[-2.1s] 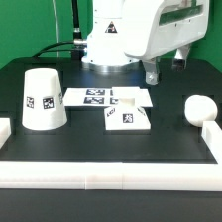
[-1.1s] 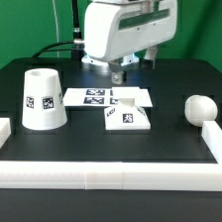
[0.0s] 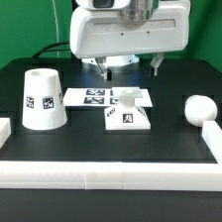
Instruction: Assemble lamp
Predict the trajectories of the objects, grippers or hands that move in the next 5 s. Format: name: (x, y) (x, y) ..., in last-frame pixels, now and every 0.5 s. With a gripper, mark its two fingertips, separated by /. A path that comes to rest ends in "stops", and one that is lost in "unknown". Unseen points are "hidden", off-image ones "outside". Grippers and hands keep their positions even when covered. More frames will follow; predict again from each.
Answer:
white lamp base: (127, 111) (127, 111) (127, 111) (126, 111) (125, 111) (130, 114) (143, 123) (159, 131) (174, 138) (189, 146) (192, 148)
gripper: (110, 80)/(148, 77) (108, 82)/(146, 80) (109, 91)/(145, 88) (107, 98)/(142, 94) (112, 97)/(139, 95) (115, 98)/(143, 96) (133, 107)/(164, 103) (135, 110)/(167, 106) (160, 128)/(193, 123) (177, 135)/(212, 131) (178, 137)/(215, 134)

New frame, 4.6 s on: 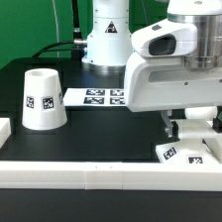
gripper: (178, 136)/(214, 133) (175, 137)/(219, 133) (166, 115)/(210, 112) (173, 105)/(216, 103) (177, 102)/(219, 102) (184, 102)/outside (184, 102)/outside (182, 103)/(220, 101) (180, 106)/(217, 105) (181, 116)/(217, 115) (182, 117)/(212, 116)

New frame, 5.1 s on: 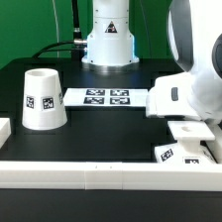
white lamp bulb: (200, 110) (199, 96) (198, 81) (198, 79) (193, 76) (191, 70) (189, 71) (188, 75) (194, 82) (197, 89) (197, 94)
gripper: (182, 117)/(212, 116) (181, 102)/(213, 98) (180, 91)/(214, 85) (176, 92)/(213, 83) (177, 94)/(215, 86) (173, 68)/(215, 61) (168, 76)/(209, 71) (169, 76)/(209, 72) (177, 83)/(216, 78) (182, 90)/(220, 84) (181, 95)/(220, 89)

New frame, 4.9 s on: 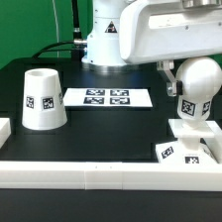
white lamp bulb: (197, 94) (197, 96) (197, 97) (198, 98) (198, 98) (198, 98) (198, 98) (198, 98) (198, 98) stops
gripper: (181, 94)/(220, 89) (180, 98)/(218, 92) (181, 98)/outside (177, 93)/outside (175, 75)/(220, 70) (176, 82)/(220, 74) (179, 92)/outside (183, 96)/(219, 87) (182, 96)/(220, 88) (179, 91)/outside (182, 89)/(220, 96)

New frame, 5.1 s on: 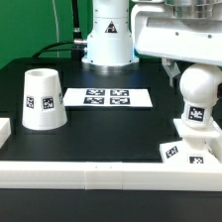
gripper: (182, 89)/(220, 96) (188, 88)/(214, 99) (195, 88)/(206, 101) (192, 86)/(210, 102) (185, 88)/(220, 99) (174, 90)/outside (175, 93)/outside (178, 95)/outside (186, 99)/(216, 85) (190, 104)/(202, 88) (200, 103)/(192, 88)

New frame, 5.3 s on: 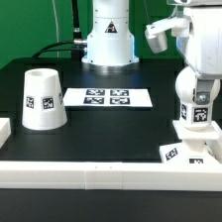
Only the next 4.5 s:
gripper: (201, 102)/(193, 90) (199, 102)/(193, 90) (187, 101)/(203, 90) (181, 100)/(212, 92) (178, 99)/(217, 94) (177, 97)/(219, 97) (185, 95)/(220, 100) (191, 94)/(211, 103) (194, 92)/(214, 105) (186, 95)/(220, 102)

